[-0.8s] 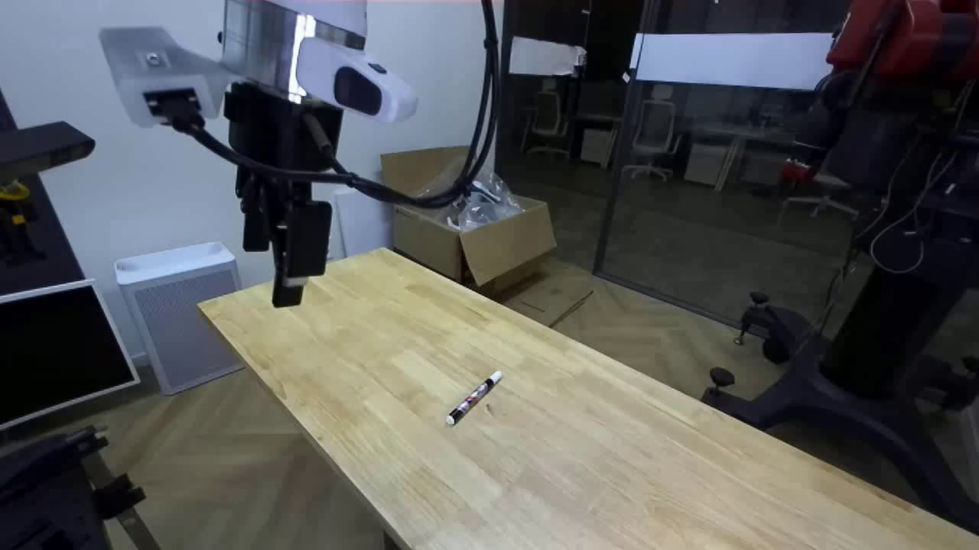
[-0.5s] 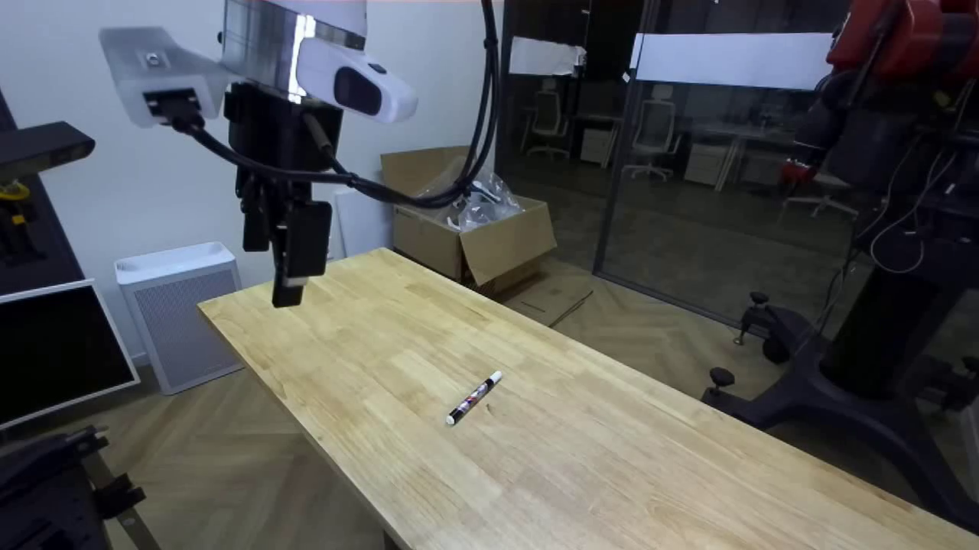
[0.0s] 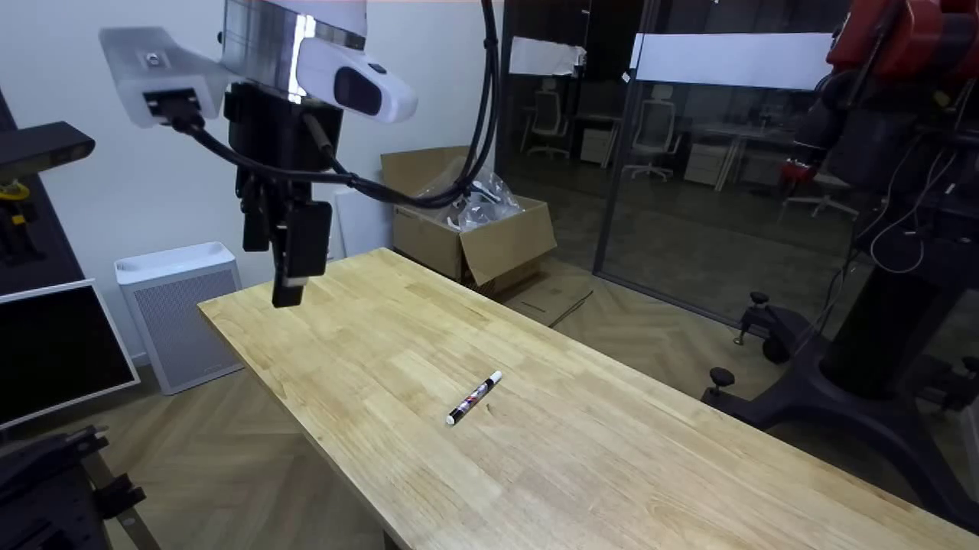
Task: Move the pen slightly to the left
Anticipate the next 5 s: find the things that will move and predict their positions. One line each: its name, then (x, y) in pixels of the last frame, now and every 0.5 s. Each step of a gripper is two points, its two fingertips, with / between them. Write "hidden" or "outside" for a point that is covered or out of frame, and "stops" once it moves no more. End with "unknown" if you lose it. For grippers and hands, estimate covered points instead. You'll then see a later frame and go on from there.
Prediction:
gripper: (289, 301)/(259, 251) (327, 308)/(292, 263) (480, 346)/(411, 331) (501, 349)/(432, 336) (520, 353)/(462, 331) (508, 362)/(456, 341) (512, 373)/(461, 354) (509, 392)/(461, 373) (515, 399)/(469, 382) (508, 396)/(477, 384) (496, 387)/(488, 384)

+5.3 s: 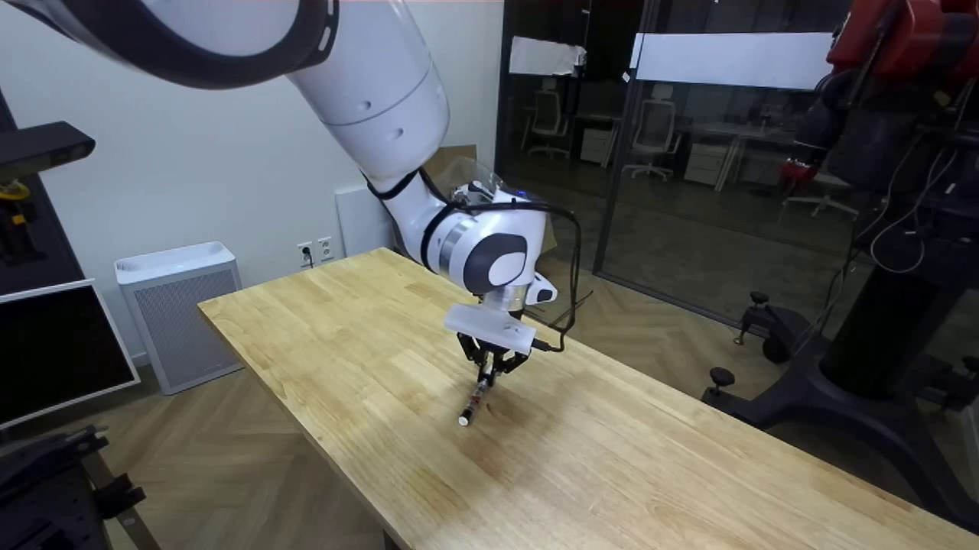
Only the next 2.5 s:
black and white marker pen: (479, 397) (463, 379) (460, 364) (462, 362) (448, 365) (435, 361)
gripper: (491, 383)/(483, 380) (473, 365)/(465, 363) (470, 351)/(462, 350) (473, 349)/(465, 347) (457, 355)/(449, 353) (450, 350)/(436, 347)

